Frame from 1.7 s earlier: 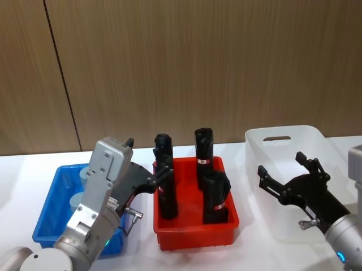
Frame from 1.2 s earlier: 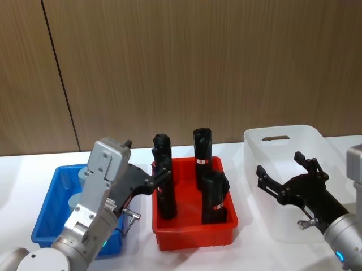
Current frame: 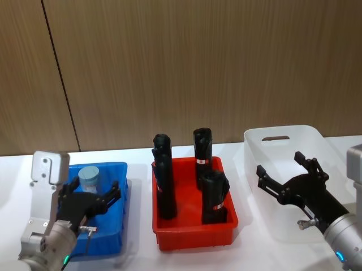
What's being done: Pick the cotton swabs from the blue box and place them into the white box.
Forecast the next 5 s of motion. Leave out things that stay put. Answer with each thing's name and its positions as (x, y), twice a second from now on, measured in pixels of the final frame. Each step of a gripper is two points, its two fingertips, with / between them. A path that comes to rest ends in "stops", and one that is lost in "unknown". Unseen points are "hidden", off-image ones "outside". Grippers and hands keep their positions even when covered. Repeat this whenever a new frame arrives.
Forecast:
blue-lidded cotton swab jar: hidden hidden (84, 212) (83, 212) (83, 212) (84, 212) (85, 212) (88, 205) (96, 190) (114, 182) (136, 183)
robot's left gripper: (79, 183)/(115, 187) (63, 206)/(99, 207) (51, 217)/(87, 215) (53, 212)/(88, 211) (58, 206)/(91, 206) (61, 206)/(93, 206) (70, 203)/(95, 204) (75, 197)/(97, 197) (84, 179)/(105, 182) (103, 167)/(124, 173) (127, 166)/(146, 176)

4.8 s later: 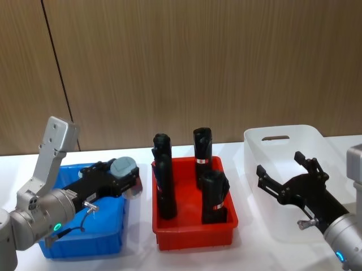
blue-lidded cotton swab jar: (127, 178) (149, 189) (172, 200) (187, 208) (196, 214) (204, 219) stops
robot's left gripper: (117, 166)/(137, 174) (140, 171)/(157, 183) (165, 183)/(178, 199) (187, 192)/(196, 212) (198, 196)/(204, 219) (201, 198)/(206, 221) stops
robot's right gripper: (260, 167)/(296, 154) (260, 167)/(296, 154) (260, 167)/(296, 154) (260, 167)/(296, 154) (260, 167)/(296, 154) (258, 168)/(294, 153) (252, 179)/(284, 158) (259, 199)/(284, 173) (265, 224)/(284, 193) (255, 236)/(269, 202) (243, 231)/(257, 197)

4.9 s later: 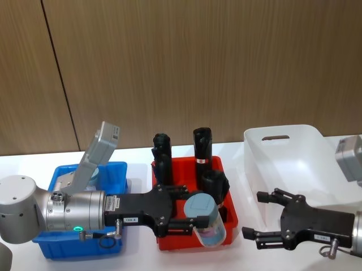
blue-lidded cotton swab jar: (205, 219) (205, 219) (205, 219) (206, 219) (207, 219) (206, 219) (205, 219) (204, 220) (204, 220) (206, 220) (217, 211)
robot's right gripper: (243, 230)/(258, 195) (242, 243)/(255, 206) (231, 238)/(244, 202) (220, 239)/(233, 203) (214, 241)/(226, 205) (204, 240)/(217, 203) (195, 242)/(208, 205) (190, 241)/(204, 205) (190, 235)/(204, 203) (192, 230)/(202, 208) (195, 229)/(205, 206)

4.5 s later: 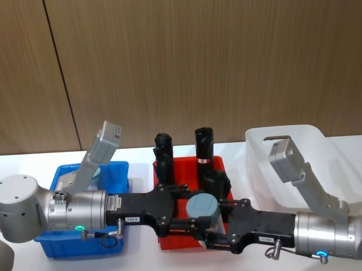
blue-lidded cotton swab jar: (206, 220) (217, 211) (229, 202) (254, 181) (282, 156) (290, 164) (294, 180) (297, 195) stops
robot's left gripper: (202, 198)/(207, 222) (200, 193)/(207, 228) (200, 193)/(207, 228) (200, 193)/(207, 228) (200, 193)/(207, 228) (200, 193)/(207, 228) (200, 193)/(207, 228) (200, 193)/(208, 227) (197, 186)/(211, 219) (192, 178)/(210, 208) (183, 170)/(206, 197)
robot's right gripper: (192, 230)/(202, 208) (195, 229)/(205, 206) (214, 212)/(225, 192) (245, 182)/(258, 166) (271, 156)/(287, 145) (284, 152)/(301, 142) (281, 157)/(307, 142) (280, 159)/(306, 144) (268, 164)/(296, 148) (260, 167)/(291, 152) (258, 167)/(293, 153)

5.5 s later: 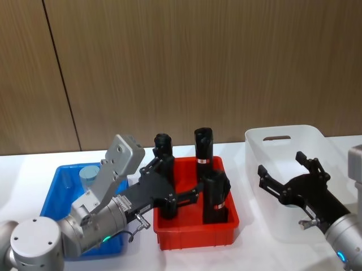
robot's left gripper: (171, 162)/(199, 187) (158, 154)/(189, 176) (141, 147)/(176, 166) (131, 144)/(168, 161) stops
robot's right gripper: (260, 167)/(297, 154) (260, 167)/(297, 154) (260, 167)/(296, 154) (260, 167)/(296, 154) (258, 170)/(294, 156) (244, 181)/(276, 164) (225, 192)/(254, 173) (217, 193)/(244, 174) (214, 192)/(240, 174) (209, 190)/(234, 172) (200, 189)/(225, 171)

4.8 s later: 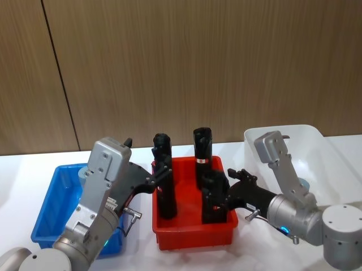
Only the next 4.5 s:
black garbage bag roll: (215, 198) (215, 198) (215, 197) (216, 189) (232, 156) (253, 125) (279, 115) (284, 125) (291, 172) (300, 193)
robot's right gripper: (203, 189)/(228, 171) (198, 187)/(220, 172) (199, 183)/(212, 174) (204, 168)/(215, 162) (219, 137)/(229, 131) (249, 102)/(260, 97) (275, 93)/(286, 89) (279, 104)/(290, 100) (271, 112)/(293, 105) (269, 113)/(298, 103)

